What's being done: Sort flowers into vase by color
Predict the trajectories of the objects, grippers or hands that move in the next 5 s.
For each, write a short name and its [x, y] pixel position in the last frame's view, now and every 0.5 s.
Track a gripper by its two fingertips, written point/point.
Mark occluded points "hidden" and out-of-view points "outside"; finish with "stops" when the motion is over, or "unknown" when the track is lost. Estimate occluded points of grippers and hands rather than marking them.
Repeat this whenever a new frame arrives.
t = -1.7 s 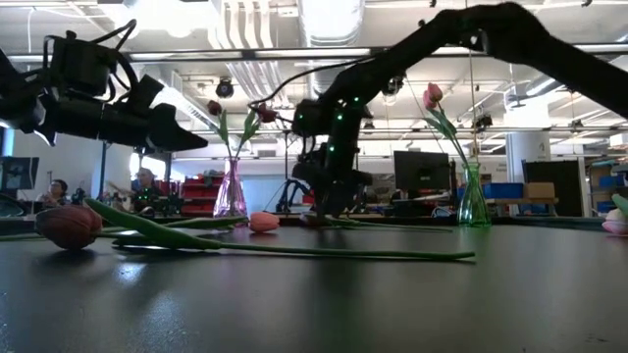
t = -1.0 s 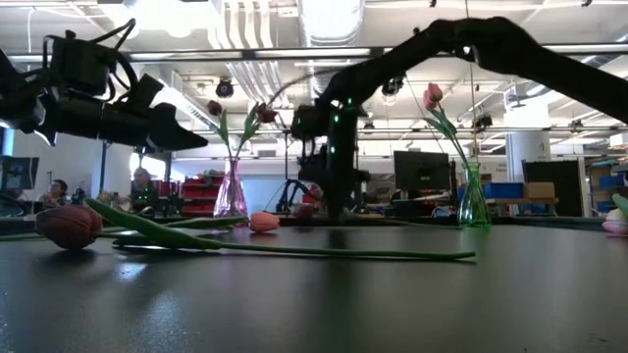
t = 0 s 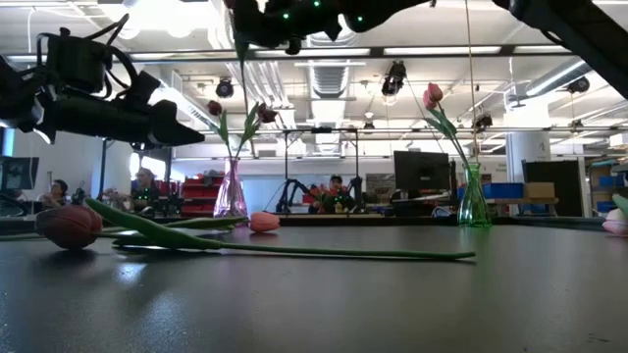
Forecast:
dark red tulip: [242, 57] [246, 60] [245, 69] [243, 80] [244, 97] [242, 119] [243, 125] stops
left gripper: [205, 137]/[201, 138] [205, 137]/[201, 138] [205, 137]/[201, 138] [205, 137]/[201, 138] [205, 137]/[201, 138] [205, 137]/[201, 138] [205, 137]/[201, 138] [215, 137]/[211, 138] [213, 158]/[210, 159] [227, 163]/[225, 164] [241, 165]/[239, 166]
right gripper: [237, 35]/[242, 35] [242, 30]/[248, 30] [241, 38]/[247, 38] [239, 50]/[245, 50] [240, 68]/[245, 68] [240, 91]/[246, 92] [246, 96]/[257, 97] [273, 77]/[281, 79] [326, 107]/[334, 107] [444, 139]/[452, 137] [552, 159]/[572, 157]

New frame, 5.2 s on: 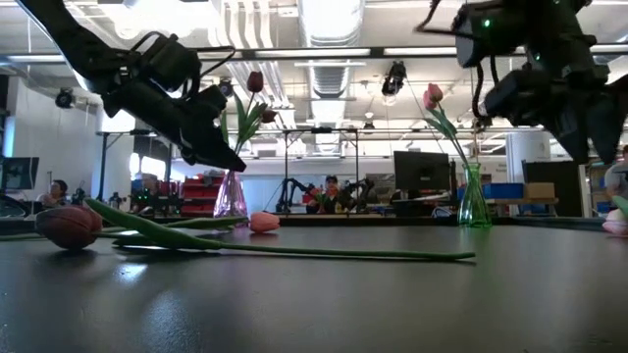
pale pink tulip: [620, 218] [620, 218] [620, 218] [620, 218] [597, 201] [472, 122] [413, 92] [443, 67] [463, 65] [463, 79] [466, 75]
left gripper: [244, 169]/[241, 170] [246, 173]/[243, 174] [243, 177]/[240, 178] [240, 181]/[237, 182] [240, 181]/[237, 182] [241, 176]/[238, 177] [237, 167]/[234, 169] [230, 148]/[227, 149] [230, 140]/[227, 142] stops
right gripper: [581, 164]/[608, 163] [624, 194]/[626, 192] [626, 211]/[626, 209] [626, 228]/[626, 226] [619, 214]/[624, 213] [461, 124]/[467, 122] [408, 93]/[414, 93] [439, 67]/[445, 67] [458, 70]/[464, 69] [457, 86]/[464, 85] [459, 78]/[466, 77]

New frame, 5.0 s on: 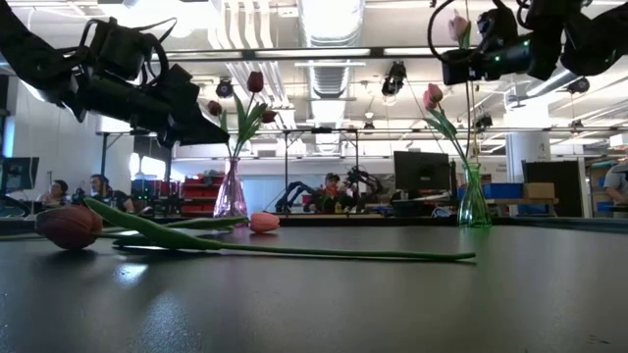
pale pink tulip: [466, 75] [466, 79] [465, 85] [464, 99] [462, 113] [453, 123] [448, 128] stops
left gripper: [230, 138]/[227, 140] [230, 138]/[227, 140] [230, 138]/[227, 140] [230, 138]/[227, 140] [230, 138]/[227, 140] [230, 138]/[227, 140] [230, 138]/[227, 140] [231, 136]/[229, 137] [231, 127]/[229, 129] [226, 122]/[224, 124] [223, 123]/[221, 125]
right gripper: [459, 78]/[466, 77] [458, 81]/[465, 80] [457, 83]/[464, 82] [454, 99]/[461, 98] [450, 112]/[459, 111] [446, 118]/[456, 116] [446, 117]/[458, 116] [447, 111]/[459, 111] [413, 123]/[422, 123] [321, 155]/[330, 157] [209, 205]/[228, 206]

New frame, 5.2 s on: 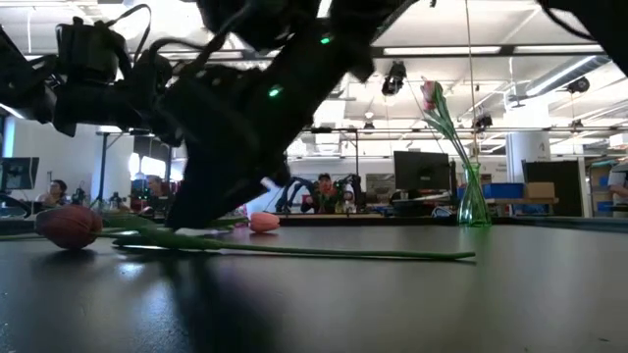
dark red tulip: [187, 242] [175, 244] [211, 173] [248, 101] [265, 47] [246, 35] [228, 47] [229, 61] [229, 76] [226, 102] [224, 123]
left gripper: [223, 123]/[221, 125] [222, 122]/[220, 124] [217, 112]/[215, 114] [212, 102]/[209, 104] [211, 107]/[207, 109] [214, 130]/[210, 132] [216, 138]/[212, 139] stops
right gripper: [166, 227]/[191, 227] [150, 247]/[160, 244] [195, 171]/[203, 169] [239, 96]/[246, 94] [261, 39]/[267, 38] [242, 30]/[248, 29] [222, 48]/[229, 48] [222, 64]/[229, 64] [222, 75]/[229, 75] [217, 93]/[226, 93] [211, 105]/[226, 105]

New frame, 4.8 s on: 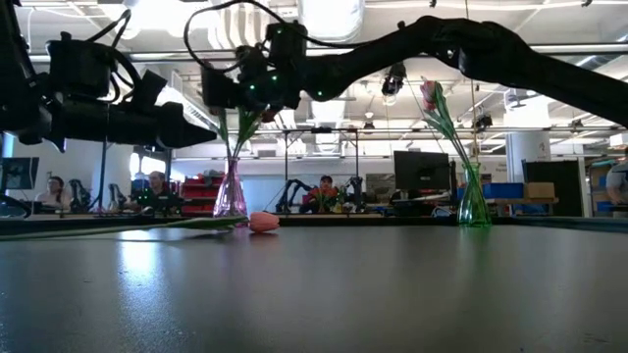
salmon pink tulip: [185, 226] [185, 226] [185, 226] [185, 226] [185, 226] [185, 226] [185, 226] [196, 213] [262, 127] [298, 94] [330, 64]
left gripper: [217, 135]/[213, 136] [217, 138]/[213, 139] [217, 139]/[213, 140] [225, 145]/[220, 147] [223, 159]/[219, 161] [198, 191]/[200, 189] [177, 220]/[182, 216] [191, 219]/[193, 217] [267, 131]/[264, 133] [302, 98]/[299, 100] [333, 70]/[330, 72]
right gripper: [214, 104]/[225, 104] [208, 107]/[227, 106] [193, 87]/[213, 86] [232, 116]/[245, 115] [274, 138]/[281, 137] [314, 139]/[320, 139] [348, 140]/[353, 141] [348, 139]/[353, 139] [343, 122]/[348, 123] [327, 82]/[334, 85] [314, 47]/[321, 51]

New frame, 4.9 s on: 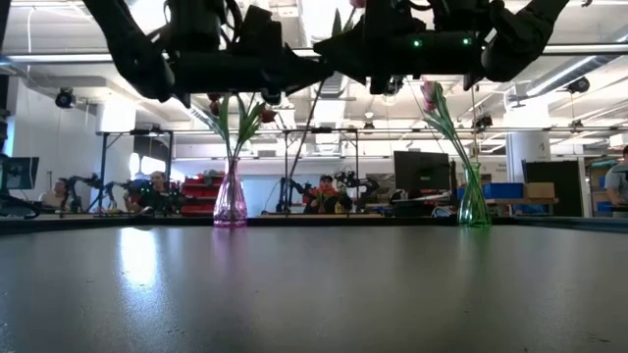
salmon pink tulip: [329, 65] [339, 56] [413, 34] [460, 47] [469, 62] [469, 74] [460, 95] [458, 112] [462, 110] [463, 118] [469, 119]
left gripper: [333, 70]/[330, 72] [333, 74]/[329, 76] [292, 103]/[285, 108] [283, 105]/[274, 114] stops
right gripper: [313, 47]/[321, 52] [321, 44]/[325, 46] [407, 30]/[414, 30] [456, 37]/[463, 37] [463, 50]/[469, 50] [461, 62]/[468, 62] [447, 87]/[456, 87] [440, 111]/[449, 110] [442, 106]/[454, 105] [436, 101]/[465, 100] [436, 100]/[469, 98]

